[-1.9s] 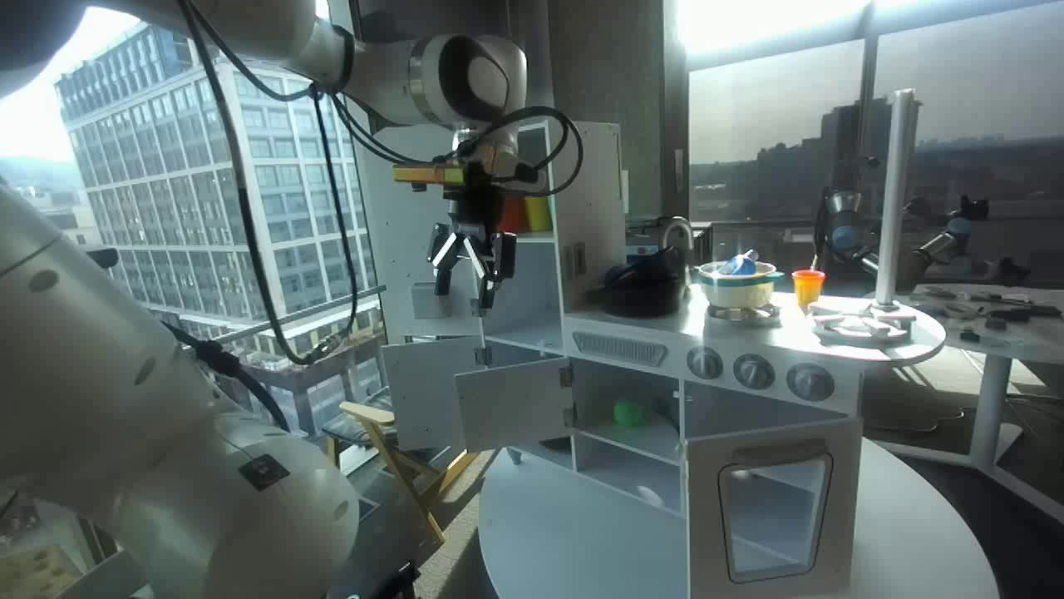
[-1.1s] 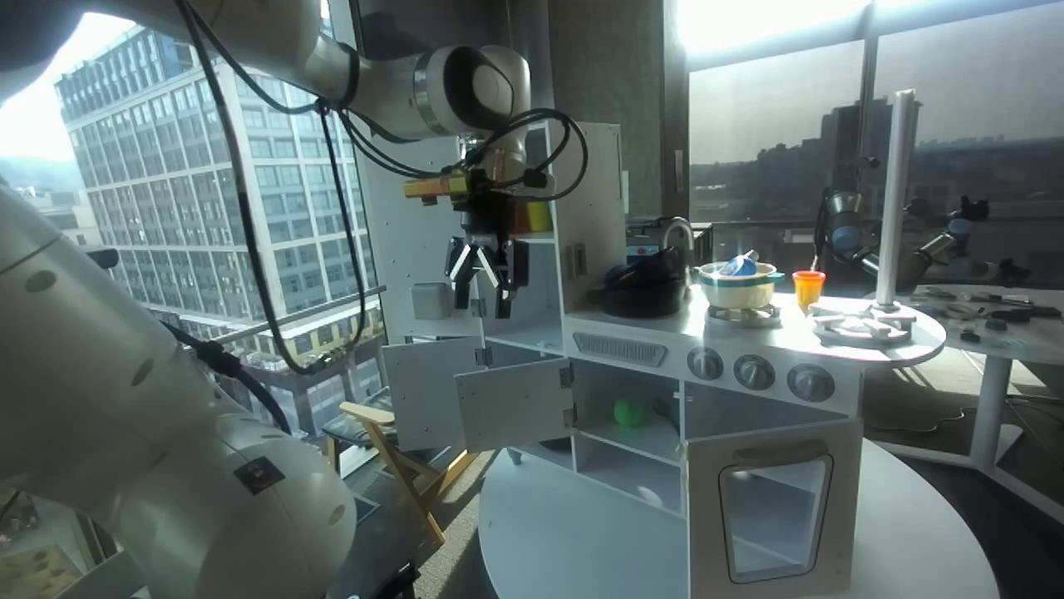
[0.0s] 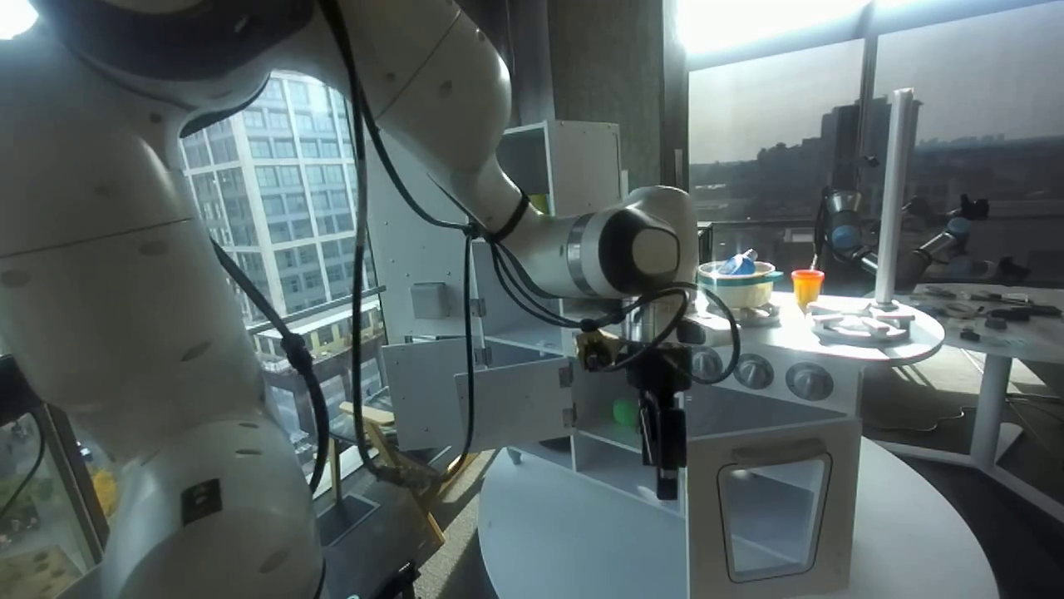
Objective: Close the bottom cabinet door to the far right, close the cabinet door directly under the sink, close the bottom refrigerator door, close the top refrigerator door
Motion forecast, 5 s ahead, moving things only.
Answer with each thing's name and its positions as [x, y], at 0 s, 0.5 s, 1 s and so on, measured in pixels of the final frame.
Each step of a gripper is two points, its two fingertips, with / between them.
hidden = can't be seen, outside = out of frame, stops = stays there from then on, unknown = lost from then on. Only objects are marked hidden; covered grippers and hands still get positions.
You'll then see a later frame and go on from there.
white oven door with window: [773, 516] [771, 515] [765, 503] [764, 491] stops
small white cabinet door: [514, 404] [514, 404] [514, 404] [514, 404] [514, 404] [514, 404] [514, 404] [514, 405] [520, 421] [542, 428] [564, 434]
gripper: [669, 497]/[652, 467] [721, 515]/[717, 481] [685, 455]/[683, 426] [668, 433]/[665, 404] [593, 377]/[584, 352] [538, 373]/[523, 354] [497, 373]/[479, 359] [492, 395]/[471, 384] [521, 401]/[498, 397] [590, 415]/[566, 418] [550, 382]/[527, 381]

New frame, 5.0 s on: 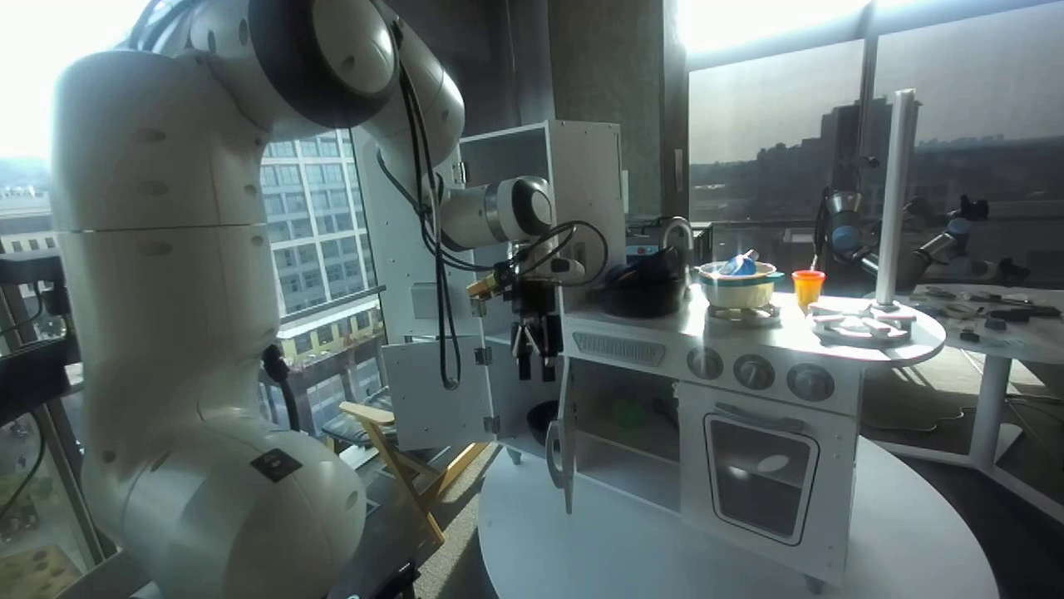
small white cabinet door: [564, 434] [559, 434] [571, 434] [583, 433] [598, 425] [613, 417] [622, 413] stops
gripper: [550, 382]/[527, 381] [512, 400]/[490, 390] [525, 421]/[502, 408] [584, 430]/[562, 420] [619, 423]/[603, 408] [635, 426]/[626, 408] [570, 404]/[558, 392] [503, 373]/[483, 365] [499, 369]/[477, 362] [460, 365]/[438, 354] [454, 356]/[435, 339]

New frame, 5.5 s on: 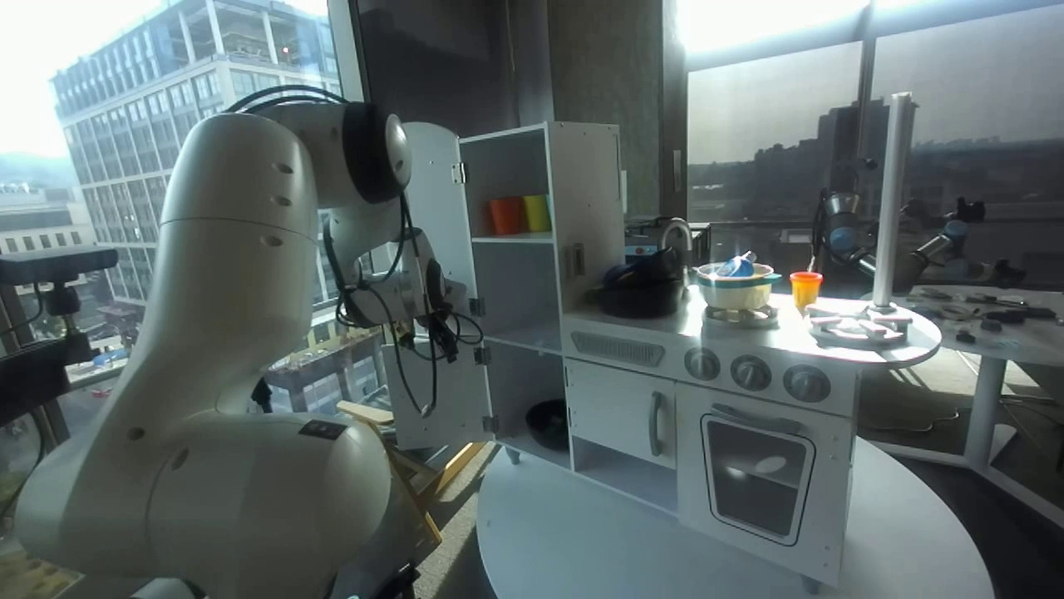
gripper: [451, 360]/[436, 339] [443, 360]/[429, 339] [434, 359]/[419, 341] [439, 353]/[423, 341] [408, 355]/[389, 339] [392, 390]/[372, 372] [397, 383]/[376, 370] [401, 384]/[377, 378] [424, 357]/[397, 358] [413, 327]/[386, 320] [406, 360]/[381, 346]

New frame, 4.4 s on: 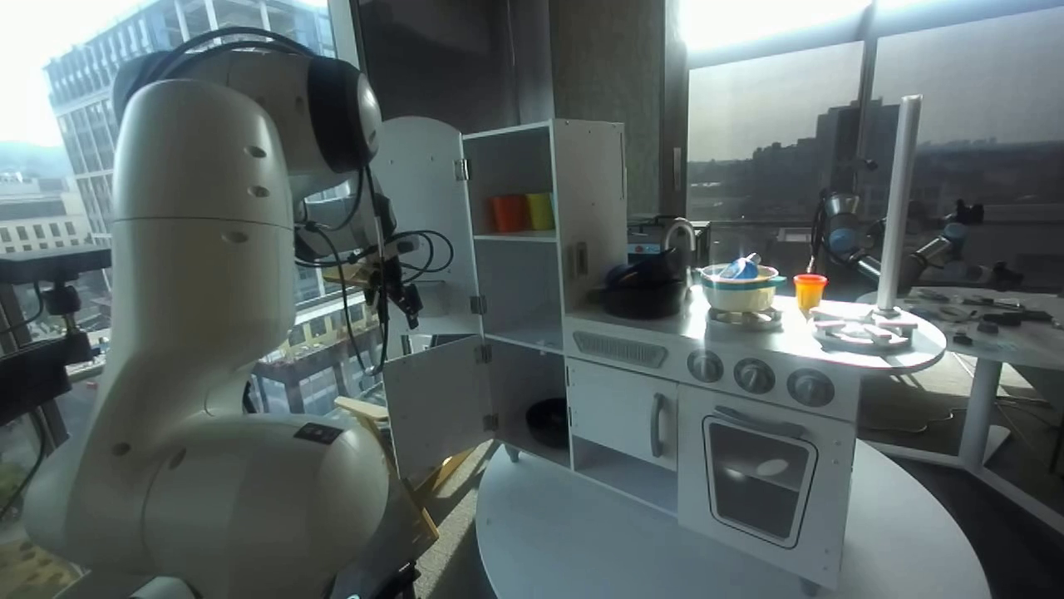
short white refrigerator door: [439, 406] [439, 406] [443, 410] [468, 410] [496, 408] [524, 406] stops
gripper: [414, 327]/[387, 322] [408, 356]/[382, 342] [409, 369]/[383, 357] [452, 381]/[426, 375] [504, 375]/[482, 369] [511, 360]/[490, 353] [479, 331]/[458, 324] [459, 259]/[440, 249] [444, 204]/[425, 190] [446, 203]/[426, 190] [477, 165]/[454, 157]

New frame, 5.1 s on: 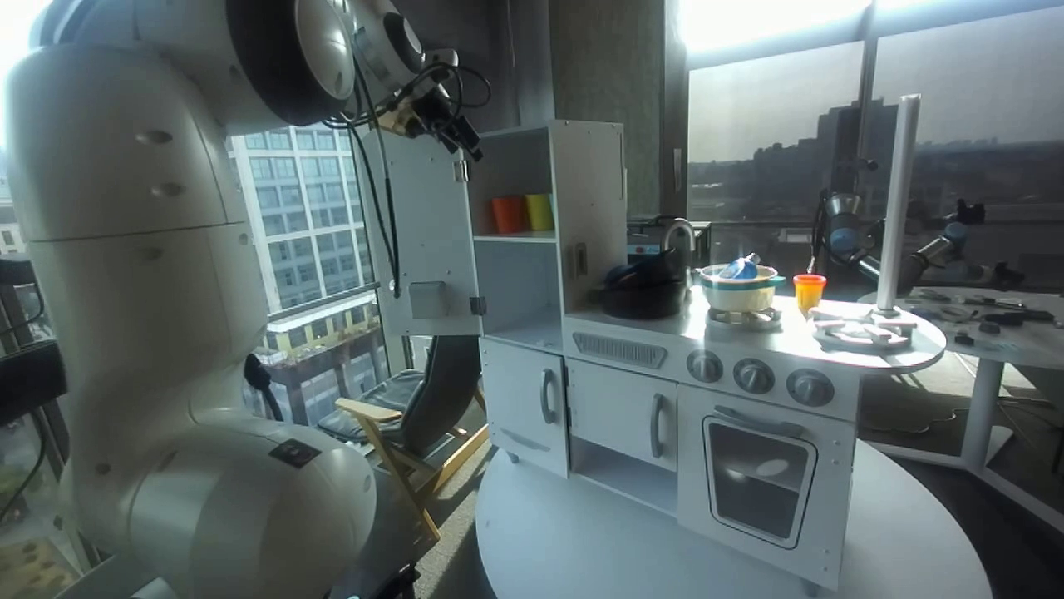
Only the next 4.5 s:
tall arched white refrigerator door: [419, 230] [419, 230] [418, 230] [416, 230] [417, 233] [437, 236] [485, 236] [493, 232] [502, 229] [507, 226]
gripper: [479, 156]/[456, 149] [461, 124]/[437, 119] [456, 113]/[432, 108] [456, 123]/[431, 121] [455, 118]/[431, 122] [457, 114]/[433, 131] [481, 75]/[462, 110] [483, 80]/[465, 114] [451, 98]/[430, 120] [439, 131]/[419, 144]

